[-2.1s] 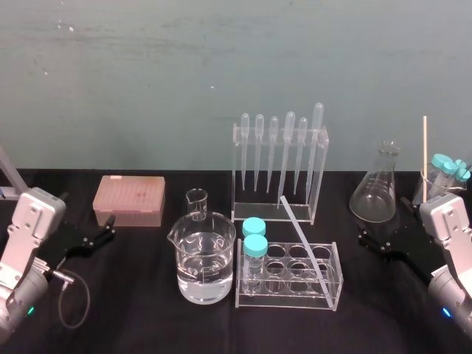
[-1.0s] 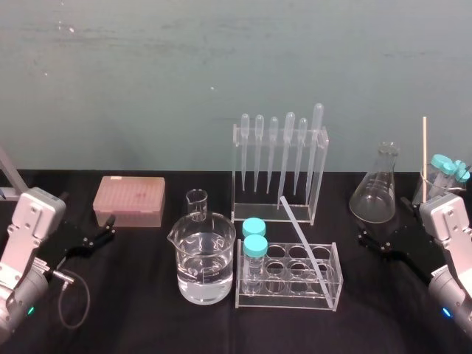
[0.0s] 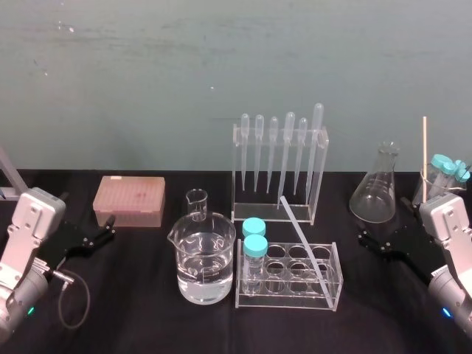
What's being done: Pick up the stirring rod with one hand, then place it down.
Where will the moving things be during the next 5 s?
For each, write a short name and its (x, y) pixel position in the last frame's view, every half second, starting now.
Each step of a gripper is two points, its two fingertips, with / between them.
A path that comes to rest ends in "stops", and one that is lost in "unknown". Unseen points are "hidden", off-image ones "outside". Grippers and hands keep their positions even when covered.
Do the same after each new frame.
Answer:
translucent white stirring rod: (307, 251) (307, 251) (307, 251) (307, 251) (307, 251) (307, 251) (307, 251) (307, 251) (310, 249) (313, 226) (330, 177)
robot's right gripper: (358, 221)/(399, 200) (358, 221)/(398, 200) (365, 186)/(409, 167) (308, 196)/(345, 167) (282, 212)/(310, 193) (275, 224)/(300, 210) (276, 224)/(301, 210) (280, 221)/(296, 212) (288, 218)/(292, 216) (298, 190)/(300, 188) (318, 147)/(321, 144)

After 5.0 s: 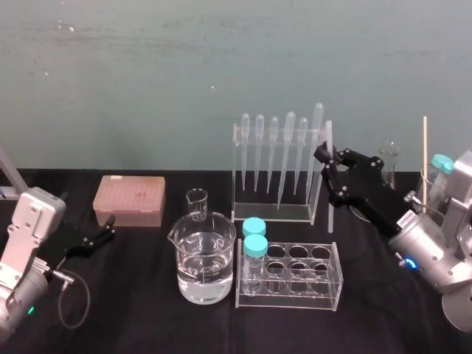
translucent white stirring rod: (330, 177) (334, 183) (339, 189) (341, 191) stops
robot's right gripper: (318, 147)/(321, 144) (331, 163)/(335, 160) stops

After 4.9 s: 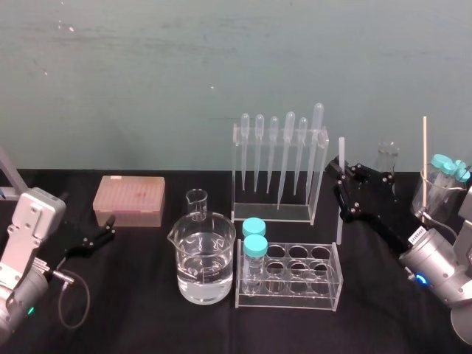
translucent white stirring rod: (341, 191) (333, 200) (320, 217) (314, 230) (309, 241) (310, 244) (308, 249) stops
robot's right gripper: (329, 162)/(332, 159) (320, 174)/(323, 171) (306, 190)/(308, 187) (296, 203)/(298, 201) (290, 216)/(292, 213) (290, 215)/(292, 213) (286, 218)/(293, 209) (279, 224)/(297, 202) (301, 185)/(330, 154) (350, 196)/(383, 185) (351, 198)/(385, 188)

